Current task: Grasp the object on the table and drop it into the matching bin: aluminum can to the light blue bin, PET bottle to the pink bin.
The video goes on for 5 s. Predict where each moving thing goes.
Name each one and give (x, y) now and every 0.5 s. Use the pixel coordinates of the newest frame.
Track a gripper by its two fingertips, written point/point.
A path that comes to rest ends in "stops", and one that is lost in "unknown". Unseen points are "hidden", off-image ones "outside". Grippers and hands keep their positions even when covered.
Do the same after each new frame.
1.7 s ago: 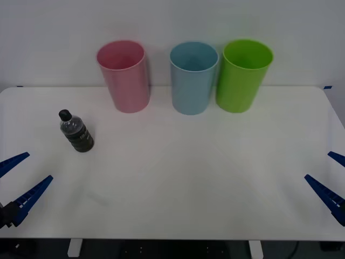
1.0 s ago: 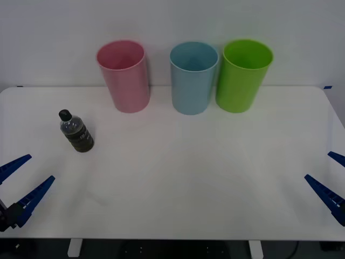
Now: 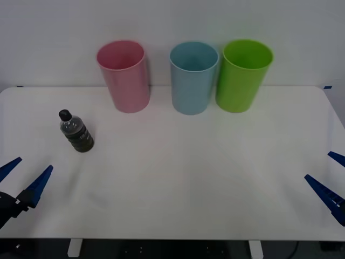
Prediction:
PET bottle with black cap and dark label: (77, 132) (77, 132) (77, 132) (77, 132) (77, 132) (77, 132) (77, 132) (77, 132) (74, 130) (66, 121) (57, 102)
robot's left gripper: (49, 167)/(20, 160) (45, 167)/(14, 164) (57, 157)/(26, 155) (70, 146)/(41, 144) (81, 139)/(54, 135) (85, 133)/(58, 130) (89, 131)/(62, 127) (83, 130)/(71, 128) (80, 128)/(75, 127) (71, 120)/(66, 119) (62, 99)/(57, 99)

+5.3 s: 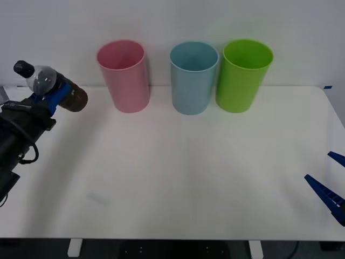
PET bottle with black cap and dark label: (53, 87) (67, 55) (89, 32) (104, 25) (110, 24) (116, 39) (131, 84) stops
robot's left gripper: (60, 84)/(55, 83) (73, 51)/(68, 51) (94, 29)/(88, 29) (108, 21)/(103, 21) (112, 20)/(107, 19) (122, 21)/(100, 19) (122, 26)/(95, 26) (105, 41)/(78, 41) (83, 61)/(57, 58) (66, 85)/(38, 76) (50, 119)/(24, 104)

